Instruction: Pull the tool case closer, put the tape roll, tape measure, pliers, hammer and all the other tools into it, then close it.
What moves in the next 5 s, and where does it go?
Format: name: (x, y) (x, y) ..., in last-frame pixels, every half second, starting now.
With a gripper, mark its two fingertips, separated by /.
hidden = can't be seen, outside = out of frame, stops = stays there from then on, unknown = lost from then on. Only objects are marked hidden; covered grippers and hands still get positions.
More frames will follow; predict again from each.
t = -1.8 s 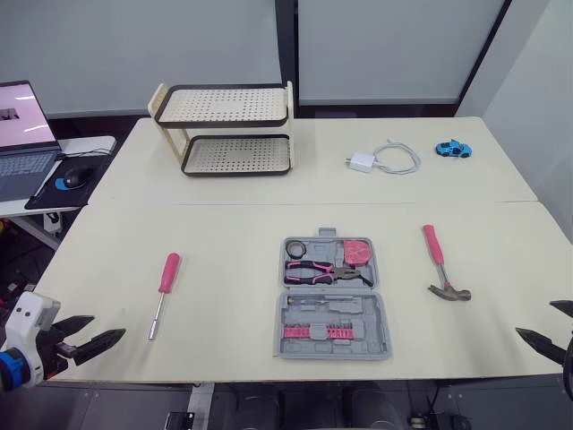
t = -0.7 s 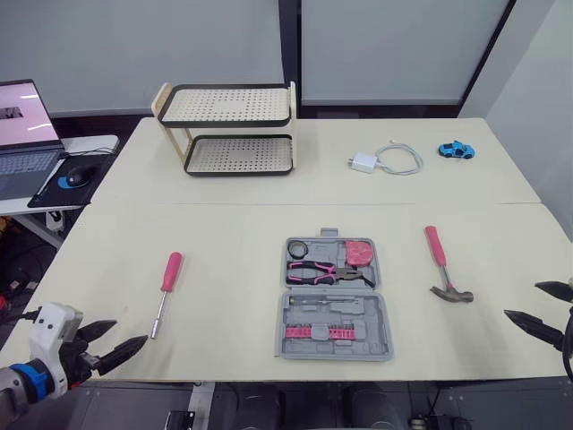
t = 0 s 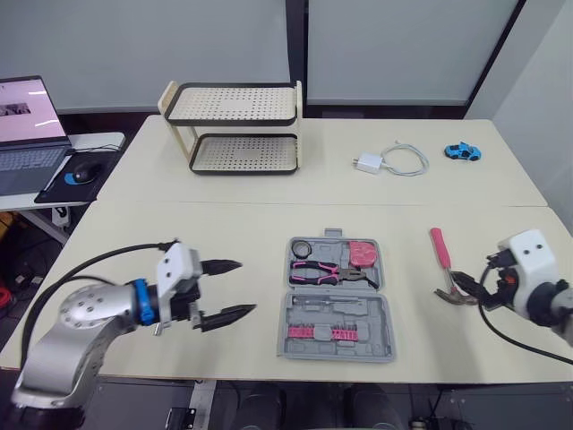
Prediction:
pink-handled hammer: (443, 265) (443, 266) (443, 266) (443, 267) (440, 270) (437, 273) (434, 275) (434, 275) (413, 283) (380, 297) (346, 310)
left gripper: (243, 264)/(257, 305) (267, 260)/(278, 305) (292, 257)/(299, 306) (317, 253)/(321, 306) (315, 257)/(317, 310) (312, 261)/(313, 314) (310, 265)/(310, 318) (309, 266)/(309, 320) (295, 275)/(294, 329) (274, 289)/(270, 343) (253, 303)/(246, 357)
right gripper: (487, 258)/(449, 272) (477, 263)/(446, 275) (467, 268)/(444, 277) (457, 273)/(441, 279) (454, 279)/(437, 284) (450, 284)/(434, 288) (447, 288)/(432, 292) (447, 286)/(434, 290) (428, 290)/(419, 295) (397, 299)/(391, 305) (366, 307)/(364, 314)

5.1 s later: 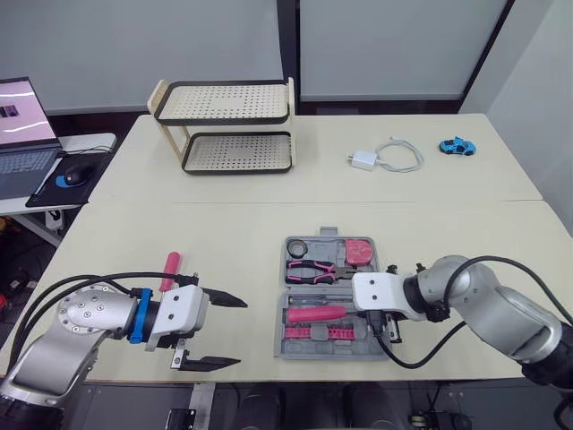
left gripper: (249, 305)/(242, 360) (253, 303)/(246, 358) (258, 301)/(251, 356) (261, 301)/(256, 355) (262, 298)/(257, 352) (262, 299)/(257, 353) (261, 302)/(257, 354) (224, 267)/(238, 309) (124, 306)/(153, 320) (68, 328)/(106, 327) (79, 323)/(115, 327)
right gripper: (360, 309)/(358, 316) (356, 310)/(355, 318) (353, 312)/(351, 319) (338, 297)/(335, 311) (331, 309)/(329, 313) (331, 313)/(329, 316) (328, 305)/(325, 308) (372, 288)/(371, 293) (447, 288)/(440, 306) (490, 284)/(480, 315) (485, 273)/(477, 317)

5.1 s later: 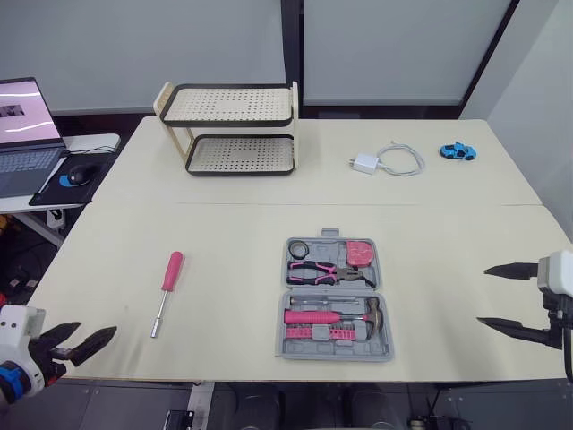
pink-handled screwdriver: (167, 290) (167, 290) (167, 290) (167, 290) (170, 290) (192, 296) (219, 303) (232, 307) (236, 308) stops
left gripper: (81, 322)/(117, 327) (110, 311)/(143, 319) (116, 300)/(151, 305) (147, 283)/(180, 281) (166, 281)/(184, 280) (189, 287)/(202, 287) (214, 295)/(227, 294) (227, 299)/(240, 298) (231, 299)/(244, 299) (214, 295)/(244, 298) (223, 272)/(238, 301)
right gripper: (483, 271)/(476, 318) (455, 268)/(457, 321) (423, 255)/(426, 309) (401, 248)/(404, 301) (396, 251)/(399, 304) (398, 253)/(401, 306) (401, 255)/(405, 308) (402, 257)/(407, 310) (402, 259)/(409, 313) (402, 258)/(408, 311) (386, 260)/(385, 314)

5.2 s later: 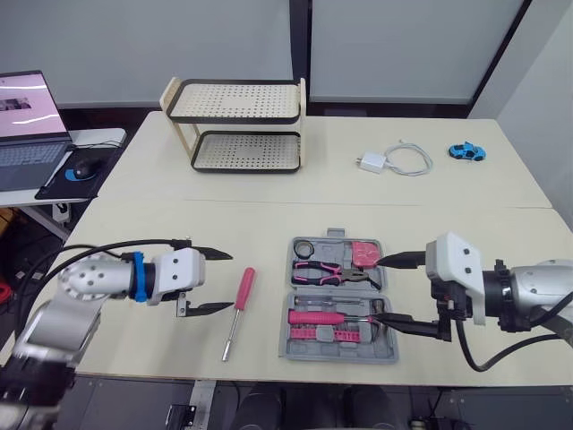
pink-handled screwdriver: (238, 309) (238, 309) (231, 312) (227, 312) (220, 302) (223, 283) (217, 281) (209, 284) (208, 287) (226, 291) (230, 292)
left gripper: (234, 258)/(235, 303) (249, 276)/(215, 304) (250, 296)/(221, 305) (233, 303)/(221, 305) (226, 296)/(215, 299) (228, 278)/(216, 282) (220, 276)/(214, 282) (210, 279)/(211, 287) (207, 282)/(214, 290) (225, 284)/(235, 290) (224, 286)/(243, 296)
right gripper: (376, 262)/(370, 316) (363, 277)/(357, 327) (360, 282)/(353, 334) (362, 285)/(354, 337) (358, 282)/(350, 334) (354, 276)/(346, 327) (351, 275)/(343, 326) (349, 274)/(342, 327) (346, 275)/(339, 328) (338, 278)/(332, 329) (335, 275)/(329, 325)

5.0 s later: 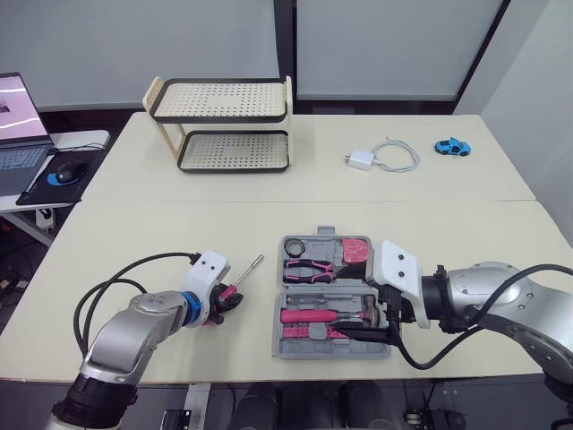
pink-handled screwdriver: (230, 292) (230, 292) (230, 291) (231, 290) (260, 303) (296, 320) (332, 338) (334, 341) stops
left gripper: (224, 286)/(243, 296) (212, 279)/(235, 299) (221, 280)/(241, 295) (228, 284)/(240, 293) (257, 299)/(266, 307) (292, 316)/(298, 326) (327, 333)/(330, 345) (329, 337)/(333, 348) (331, 340)/(336, 352) (331, 341)/(336, 353) (335, 334)/(339, 359)
right gripper: (335, 275)/(329, 325) (338, 263)/(329, 315) (336, 262)/(327, 314) (337, 265)/(328, 317) (355, 277)/(347, 329) (377, 290)/(371, 343) (400, 304)/(394, 357) (401, 307)/(394, 360) (401, 311)/(395, 364) stops

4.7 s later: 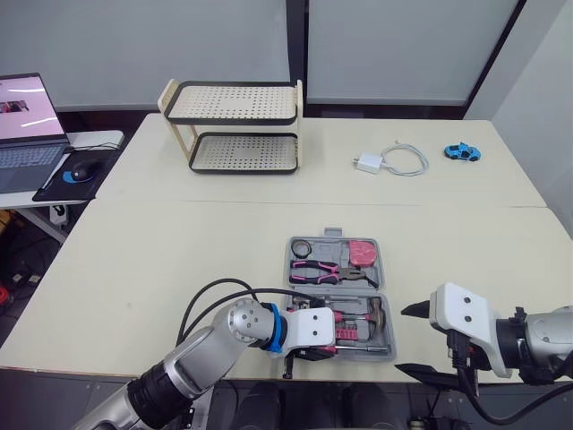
pink-handled hammer: (335, 316) (335, 316) (335, 316) (335, 316) (335, 316) (335, 316) (335, 316) (335, 317) (336, 319) (335, 326) (334, 331)
pink-handled screwdriver: (333, 346) (334, 346) (334, 346) (334, 346) (333, 347) (332, 347) (332, 347) (332, 347) (331, 349) (330, 357) (329, 364)
grey tool case: (333, 298) (333, 298) (333, 298) (333, 298) (333, 298) (333, 298) (333, 298) (333, 299) (334, 300) (333, 307) (332, 312)
left gripper: (330, 341)/(335, 354) (338, 329)/(342, 363) (326, 330)/(326, 352) (323, 335)/(324, 345) (329, 340)/(330, 346) (317, 323)/(318, 328) (300, 301)/(302, 305) (287, 284)/(290, 287) (289, 288)/(291, 291) (287, 295)/(290, 298) (286, 300)/(288, 303)
right gripper: (400, 313)/(394, 365) (397, 311)/(391, 365) (395, 306)/(388, 359) (394, 305)/(386, 356) (391, 305)/(383, 359) (390, 301)/(383, 339) (389, 295)/(384, 313) (386, 290)/(384, 293) (380, 290)/(377, 293) (376, 295)/(373, 297) (375, 299)/(372, 302)

